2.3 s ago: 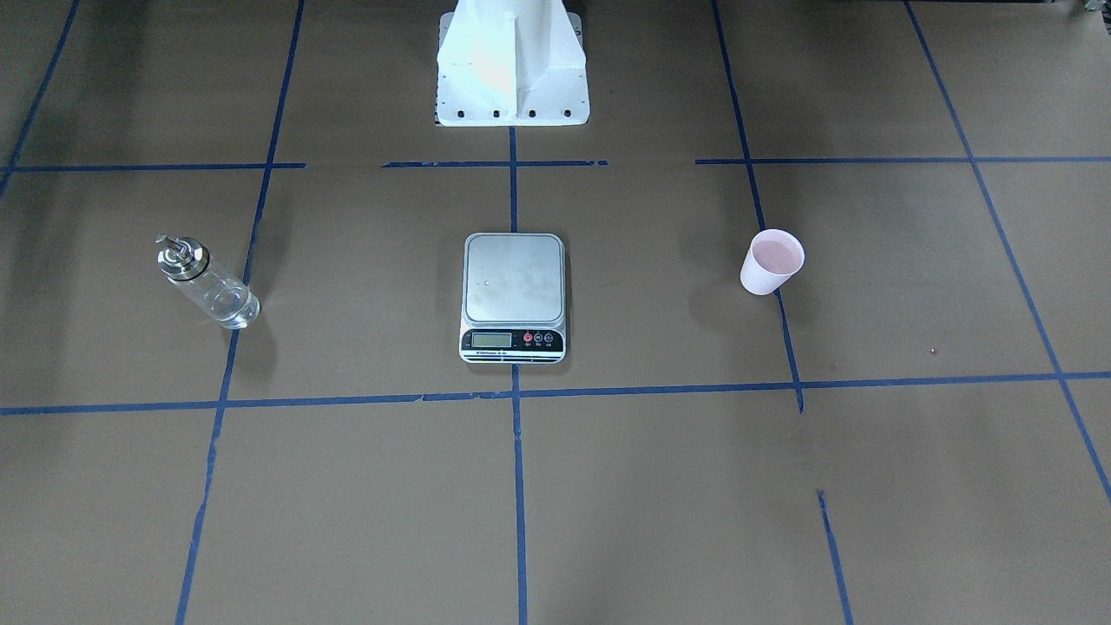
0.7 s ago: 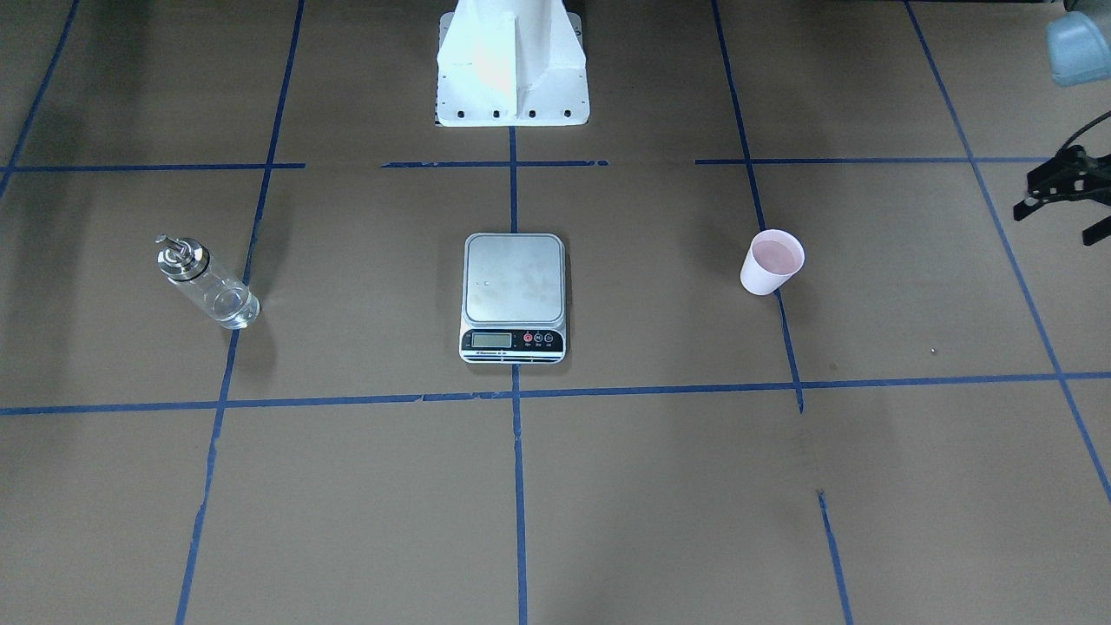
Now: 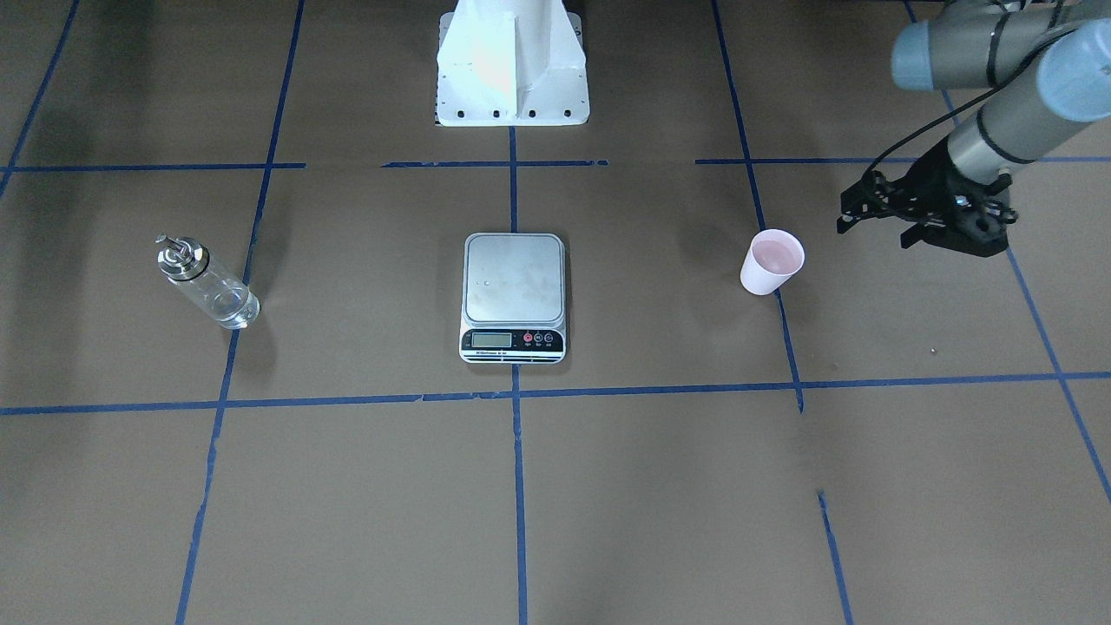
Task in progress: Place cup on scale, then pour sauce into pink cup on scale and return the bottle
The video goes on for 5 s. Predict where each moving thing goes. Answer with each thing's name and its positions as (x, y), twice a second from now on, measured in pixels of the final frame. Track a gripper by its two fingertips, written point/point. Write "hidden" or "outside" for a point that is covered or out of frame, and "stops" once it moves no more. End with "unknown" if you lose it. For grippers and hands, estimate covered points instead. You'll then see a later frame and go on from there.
pink cup: (771, 262) (771, 262) (771, 262) (771, 262) (757, 260) (681, 247) (606, 234) (539, 255) (515, 267) stops
robot's left gripper: (896, 244)/(838, 230) (850, 255)/(793, 245) (833, 255)/(784, 246) (817, 256)/(777, 248) (793, 255)/(790, 254) (765, 245)/(763, 245) (638, 222)/(637, 222) (552, 244)/(550, 245) (540, 256)/(538, 256) stops

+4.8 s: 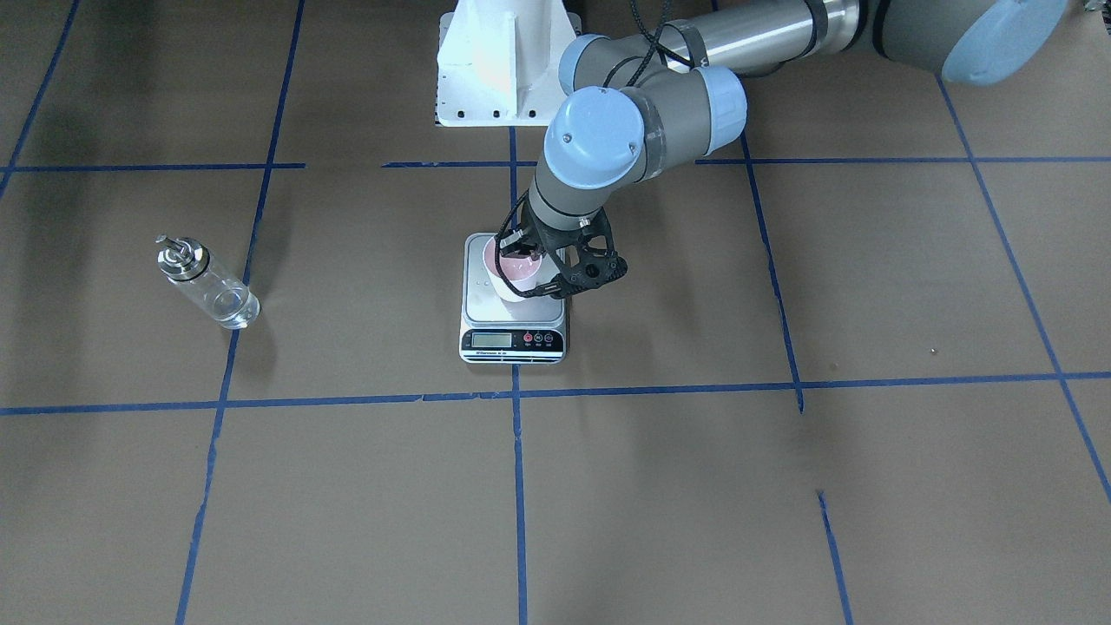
robot's left gripper: (538, 253)/(536, 254) (546, 251)/(530, 255) (574, 214)/(521, 223) (618, 197)/(556, 204) (634, 202)/(572, 210) (670, 208)/(607, 211) (691, 216)/(627, 217) (711, 229)/(647, 231) (786, 254)/(719, 250) (829, 261)/(761, 254) (832, 260)/(764, 253)
robot's right gripper: outside outside outside outside (77, 236)/(13, 258) (140, 216)/(73, 239) (199, 214)/(132, 233) (233, 225)/(167, 234) (244, 240)/(179, 243) (247, 261)/(182, 262) (251, 279)/(186, 278)

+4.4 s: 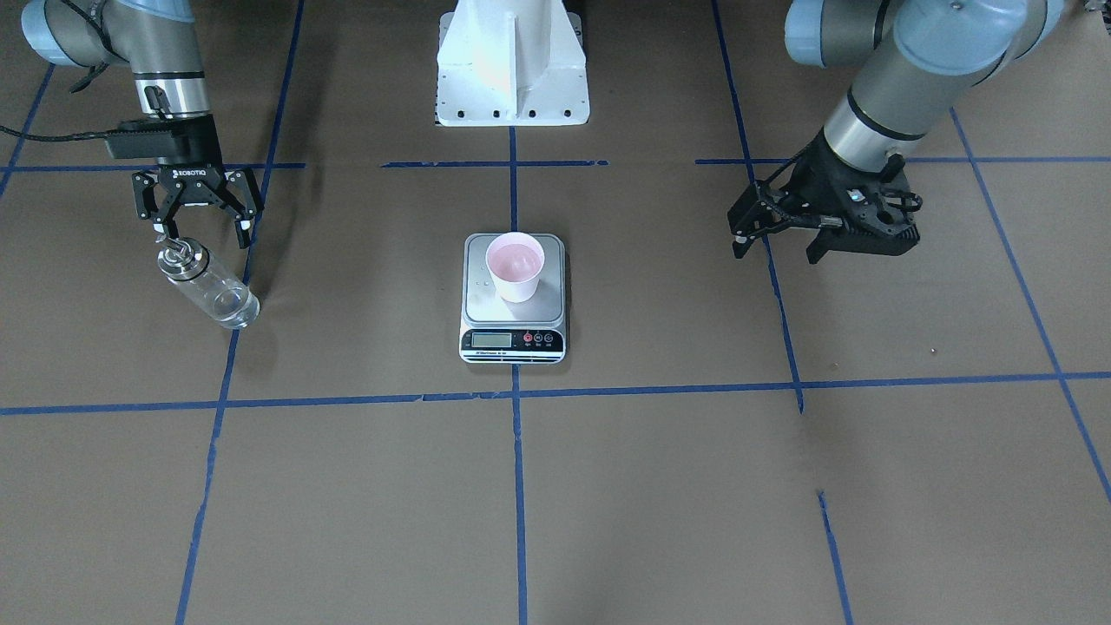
robot's right gripper: (243, 256)/(178, 258) (253, 276)/(189, 276) (249, 280)/(184, 279) (250, 280)/(185, 279) (257, 286)/(192, 286) (258, 289)/(193, 288) (260, 292)/(195, 291) (255, 295)/(189, 295) (251, 300)/(186, 299) (239, 307)/(193, 306) (231, 307)/(181, 307)

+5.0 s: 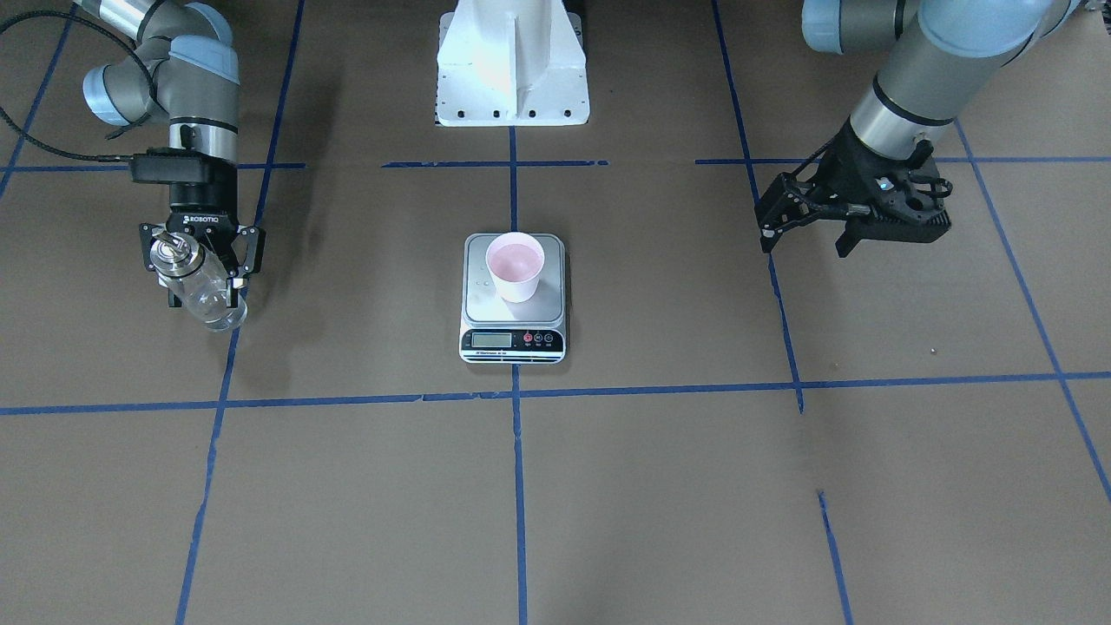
clear glass bottle with metal spout: (200, 283) (261, 265) (323, 246) (357, 234) (368, 228) (374, 230) (377, 238) (373, 236) (375, 233) stops
robot's left gripper: (836, 252)/(767, 247) (843, 255)/(774, 249) (929, 269)/(854, 258) (1000, 271)/(921, 260) (1014, 268)/(934, 260) stops
robot's right gripper: (231, 307)/(181, 306) (263, 296)/(213, 297) (339, 274)/(290, 273) (385, 255)/(341, 249) (381, 247)/(345, 238) (378, 253)/(348, 244) (371, 258)/(347, 249) (368, 258)/(348, 248) (368, 253)/(352, 243) (368, 249)/(358, 241) (376, 247)/(369, 240)

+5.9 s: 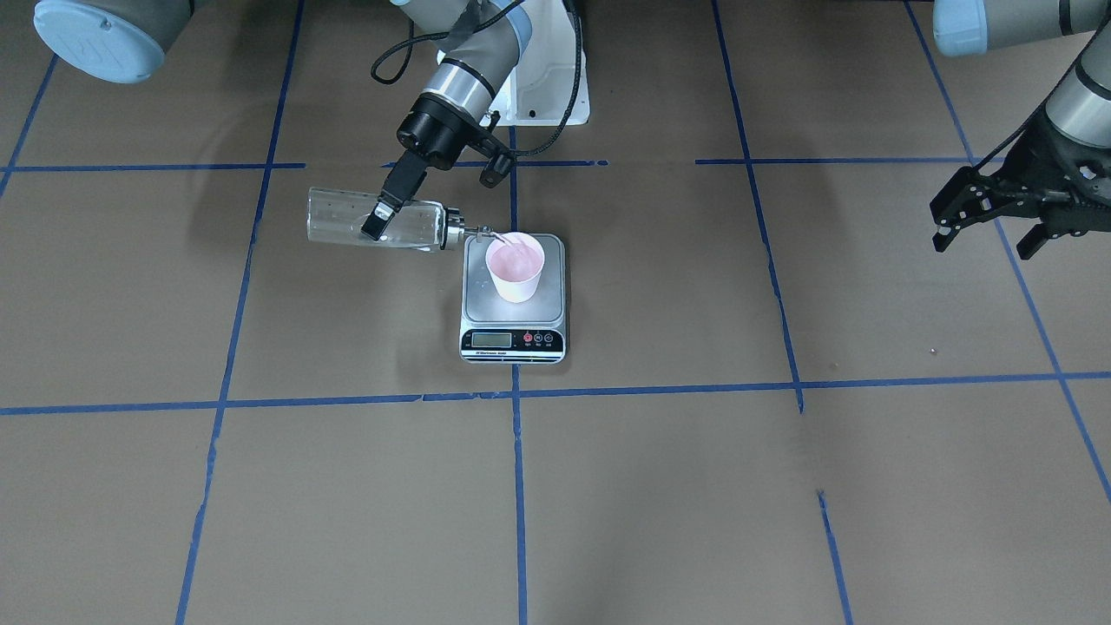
clear glass bottle with metal spout: (387, 220) (379, 224) (371, 230) (362, 236) (331, 241) (272, 245) (239, 256) (228, 273) (221, 281) stops
robot's right gripper: (369, 240)/(371, 236) (366, 244)/(364, 237) (363, 254)/(341, 241) (378, 262)/(337, 249) (352, 270)/(301, 260) (285, 274)/(234, 267) (258, 293)/(213, 289) (252, 303)/(207, 301) (252, 306)/(204, 303) (257, 304)/(192, 299) (258, 282)/(193, 279)

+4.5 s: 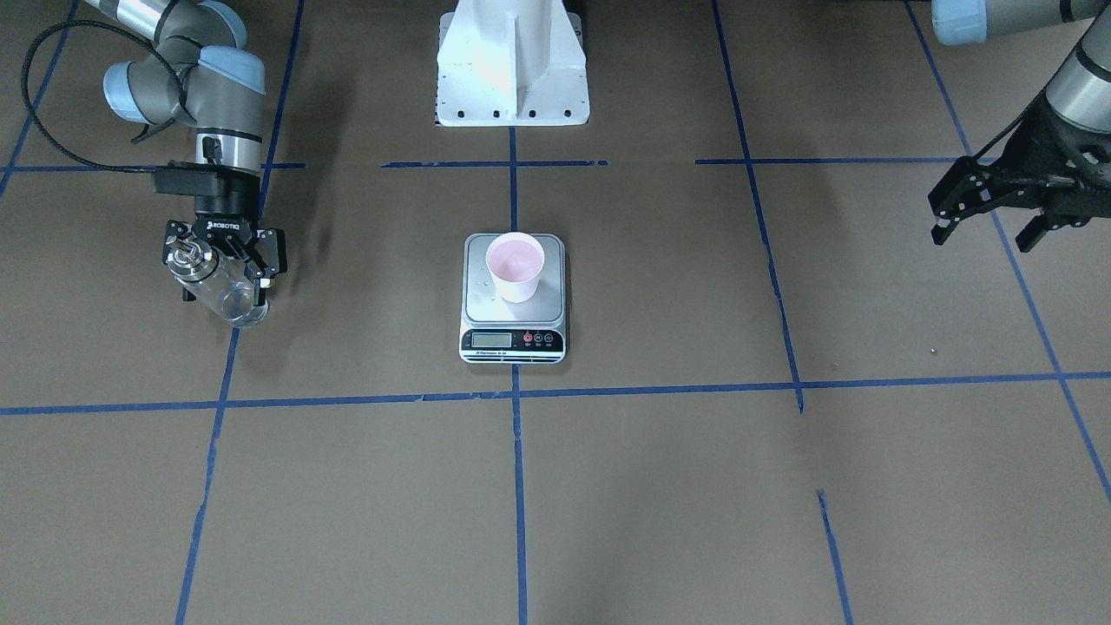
robot's left gripper: (1018, 246)/(938, 239) (1016, 243)/(937, 238) (1015, 242)/(936, 237) (1015, 243)/(936, 238) (1016, 243)/(938, 238) (1022, 238)/(945, 226) (1071, 233)/(991, 220) outside/(1054, 213) outside outside outside
robot's right gripper: (257, 304)/(192, 299) (258, 282)/(193, 279) (244, 256)/(178, 254) (194, 229)/(131, 232) (144, 239)/(79, 244) (56, 262)/outside outside outside outside outside outside

